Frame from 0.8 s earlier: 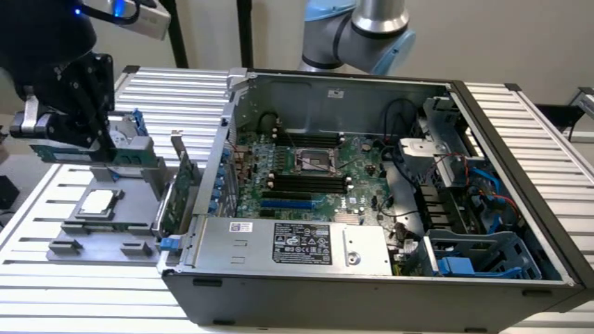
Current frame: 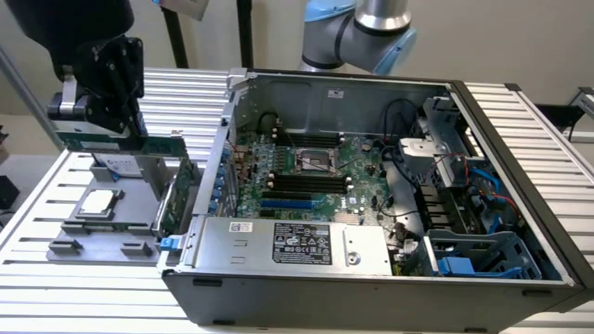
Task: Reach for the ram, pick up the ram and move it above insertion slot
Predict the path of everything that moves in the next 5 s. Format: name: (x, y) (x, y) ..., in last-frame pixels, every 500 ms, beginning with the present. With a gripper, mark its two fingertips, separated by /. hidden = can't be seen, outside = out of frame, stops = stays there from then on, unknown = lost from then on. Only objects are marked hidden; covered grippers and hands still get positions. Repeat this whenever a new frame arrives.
green RAM stick: (122, 145) (143, 143) (163, 140) (181, 136) (198, 132) (216, 129) (233, 125) (250, 123) (266, 121) (282, 118) (298, 117)
gripper: (138, 144)/(137, 146) (159, 141)/(158, 143) (180, 141)/(179, 143) (202, 140)/(201, 142) (219, 136)/(218, 139) (231, 130)/(231, 132) (245, 124)/(245, 127) (260, 121)/(260, 123) (278, 119)/(278, 121) (295, 118)/(295, 120) (307, 119)/(307, 120)

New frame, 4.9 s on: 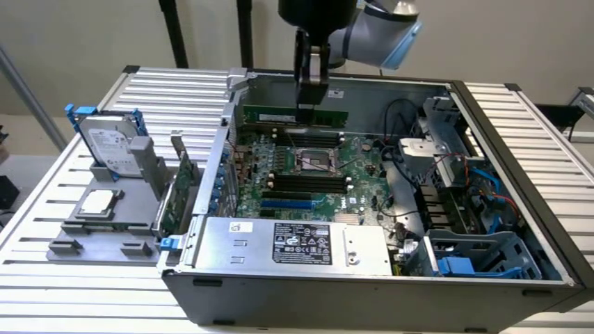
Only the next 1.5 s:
green RAM stick: (296, 117) (308, 118) (319, 118) (329, 118)
gripper: (305, 119)/(305, 120) (316, 119)/(316, 120) (331, 119)/(332, 121) (337, 120)/(338, 121)

